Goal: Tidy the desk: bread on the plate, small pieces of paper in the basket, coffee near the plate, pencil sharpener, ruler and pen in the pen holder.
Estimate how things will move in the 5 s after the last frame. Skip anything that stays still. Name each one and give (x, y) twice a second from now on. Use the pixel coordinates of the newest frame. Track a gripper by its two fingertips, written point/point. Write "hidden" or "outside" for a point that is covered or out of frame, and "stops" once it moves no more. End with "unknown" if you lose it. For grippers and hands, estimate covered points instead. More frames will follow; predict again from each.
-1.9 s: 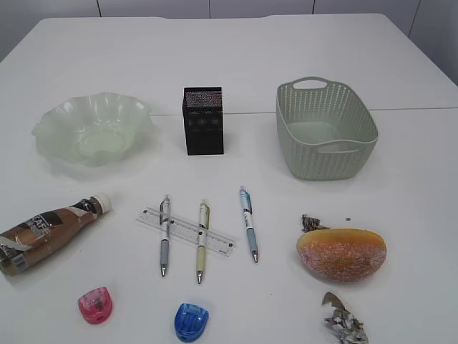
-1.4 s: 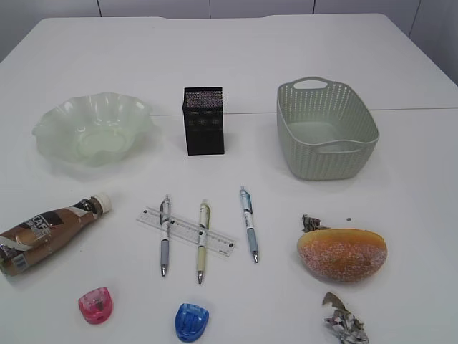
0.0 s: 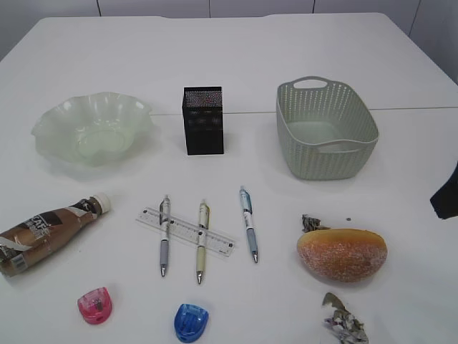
sugared bread roll: (341, 254) (341, 254) (341, 254) (341, 254) (341, 254) (342, 250) (340, 248) (338, 248) (337, 235) (315, 214) (287, 189)
robot's right gripper: (440, 211)/outside (397, 227)/(407, 209) (378, 244)/(378, 220) (367, 251)/(360, 220) (372, 265)/(361, 234) (368, 261)/(359, 232) (364, 259)/(356, 233) (358, 253)/(353, 237) (359, 240)/(353, 223) (348, 212)/(344, 194) (330, 177)/(327, 157)

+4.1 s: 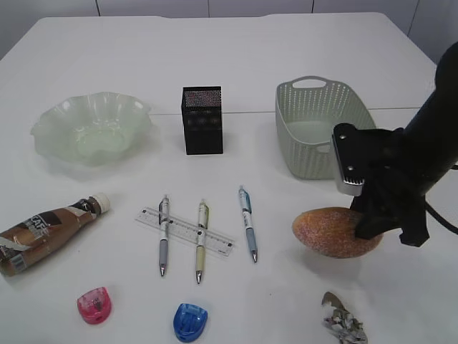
sugared bread roll: (337, 232) (309, 208) (280, 183) (253, 159) (235, 143) (235, 143) (235, 143) (235, 144) (232, 139) (228, 134) (215, 132)
robot's left gripper: outside outside outside (5, 136)/(26, 152) (108, 114)/(118, 142) (151, 97)/(164, 115) (178, 98)/(192, 107) (201, 109)/(210, 112) (203, 110)/(210, 112) (204, 111)/(208, 112) (202, 123)/(204, 125)
robot's right gripper: (361, 235)/(355, 218) (339, 193)/(337, 174) (327, 173)/(324, 152) (289, 173)/(287, 151) (275, 163)/(276, 141) (275, 163)/(276, 140) (276, 163)/(276, 141) (275, 164)/(275, 141) (274, 162)/(274, 139) (267, 156)/(268, 133) (267, 163)/(269, 122)

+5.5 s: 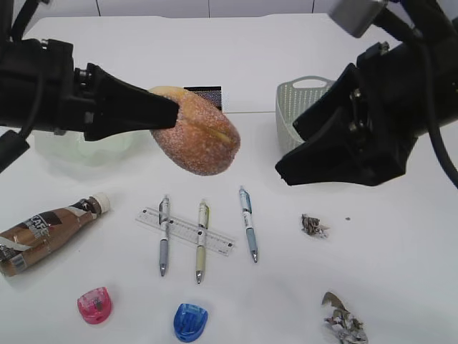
sugared bread roll: (193, 130) (116, 109) (89, 103) (90, 99) (96, 108) (103, 128) (107, 136) stops
robot's left gripper: (177, 112)/(181, 114) (105, 95)/(111, 97) (74, 88)/(80, 89) (86, 85)/(92, 86) (93, 99)/(103, 101) (82, 97)/(111, 102) (87, 74)/(113, 79) (89, 116)/(113, 122) (85, 165)/(109, 170) (33, 175)/(61, 181) outside/(26, 181)
robot's right gripper: (287, 175)/(298, 139) (355, 224)/(370, 190) (362, 233)/(376, 199) (357, 234)/(372, 200) (356, 233)/(371, 201) (355, 233)/(371, 201) (355, 233)/(371, 201) (359, 239)/(374, 207) (360, 241)/(375, 209) (357, 242)/(388, 224) (356, 242)/(393, 231)

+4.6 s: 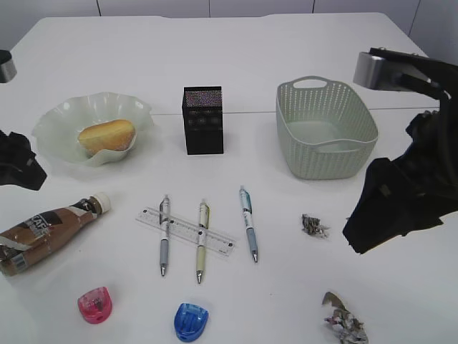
robot's left gripper: (20, 175)/(49, 182) outside/(21, 191) outside outside outside outside/(1, 265) outside/(1, 265) outside/(1, 264) outside/(1, 264) outside/(1, 264) outside/(3, 260)
robot's right gripper: (358, 243)/(391, 228) (355, 239)/(394, 230) (335, 232)/(375, 226) (290, 215)/(324, 212) (294, 227)/(327, 223) (297, 232)/(323, 228) (306, 233)/(314, 232) (291, 128)/(298, 128) (325, 107)/(335, 107) (320, 122)/(356, 122) (336, 126)/(376, 125)

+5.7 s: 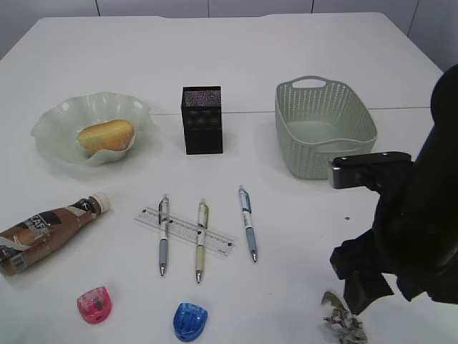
larger crumpled paper: (345, 321) (345, 321) (345, 321) (345, 321) (346, 322) (343, 309) (327, 233) (310, 146) (307, 143) (304, 143) (303, 144)
robot's left gripper: outside/(2, 262) outside/(2, 262) outside/(5, 255) outside/(7, 249) stops
robot's right gripper: (358, 309)/(401, 296) (330, 315)/(373, 305) (326, 330)/(367, 320) (327, 336)/(363, 327) (338, 333)/(352, 330) (343, 329)/(346, 328) (322, 251)/(325, 250) (328, 96)/(331, 97) (306, 94)/(323, 95) (318, 127)/(351, 126) (342, 127)/(379, 123)

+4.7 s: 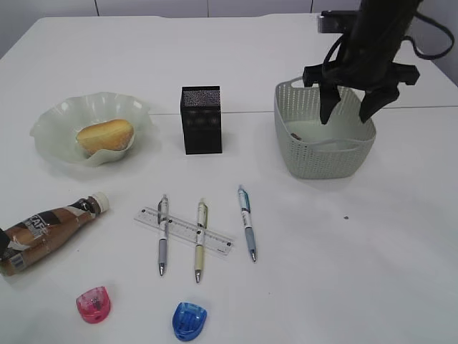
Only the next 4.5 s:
brown coffee bottle: (50, 234) (50, 234) (50, 234) (50, 234) (50, 234) (50, 234) (51, 236) (53, 239) (47, 246) (23, 214)
robot's left gripper: outside/(11, 249) outside/(7, 248) (10, 204)/(34, 219) (36, 212)/(62, 229) (48, 203)/(73, 226) (52, 210)/(77, 233) (56, 220)/(78, 241) (64, 224)/(81, 238) (54, 243)/(72, 256) (21, 203)/(47, 215)
robot's right gripper: (325, 120)/(358, 119) (363, 155)/(403, 148) (439, 210)/outside (447, 203)/outside stops

